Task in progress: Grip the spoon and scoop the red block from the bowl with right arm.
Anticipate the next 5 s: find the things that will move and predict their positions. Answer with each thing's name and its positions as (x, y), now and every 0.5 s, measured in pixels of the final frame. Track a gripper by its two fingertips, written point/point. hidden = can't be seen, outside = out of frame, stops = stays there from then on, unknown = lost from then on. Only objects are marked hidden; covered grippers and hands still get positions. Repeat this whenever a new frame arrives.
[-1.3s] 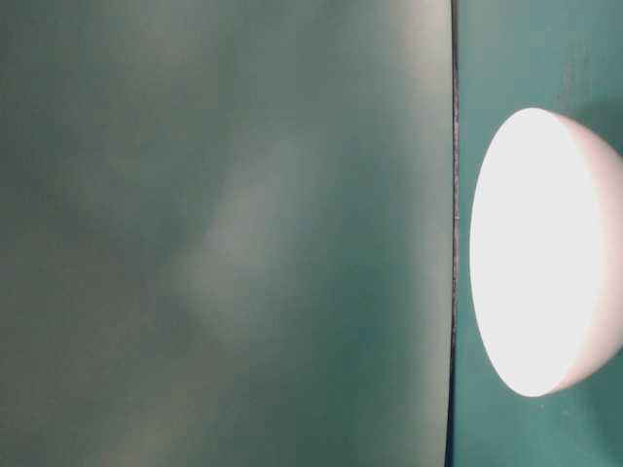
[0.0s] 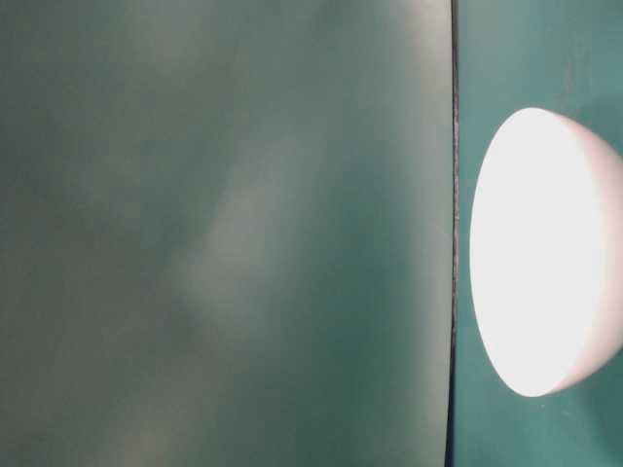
pink plastic spoon: hidden hidden hidden (593, 77) (552, 128) (535, 172) (541, 175) (538, 216) (523, 268) (434, 258) (262, 211)
small red block: hidden hidden hidden hidden hidden hidden hidden (567, 339) (551, 346) (440, 310) (256, 253)
robot's right gripper: outside outside outside outside (457, 23)/(453, 31) (471, 120)/(464, 119) (464, 104)/(457, 103) (495, 155)/(485, 148) (470, 212)/(464, 198) (420, 183)/(422, 172) (218, 98)/(244, 100)

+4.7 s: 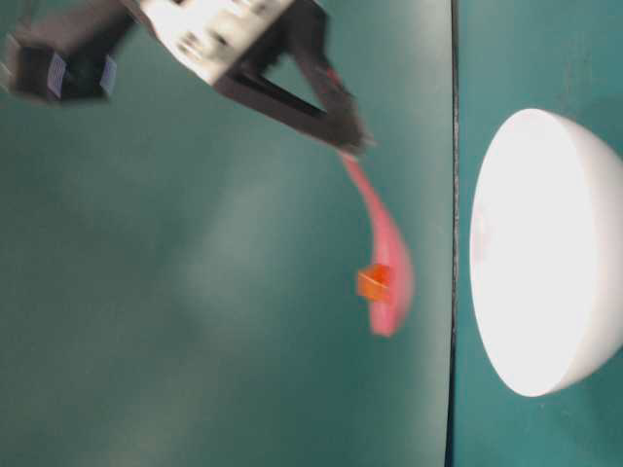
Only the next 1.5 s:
pink plastic spoon: (382, 242) (187, 192) (178, 194) (178, 195)
small red block: (375, 283) (181, 234) (175, 233) (175, 233)
robot's right gripper: (351, 148)/(363, 141) (161, 84)/(193, 90) (154, 86)/(187, 92) (153, 86)/(186, 91)

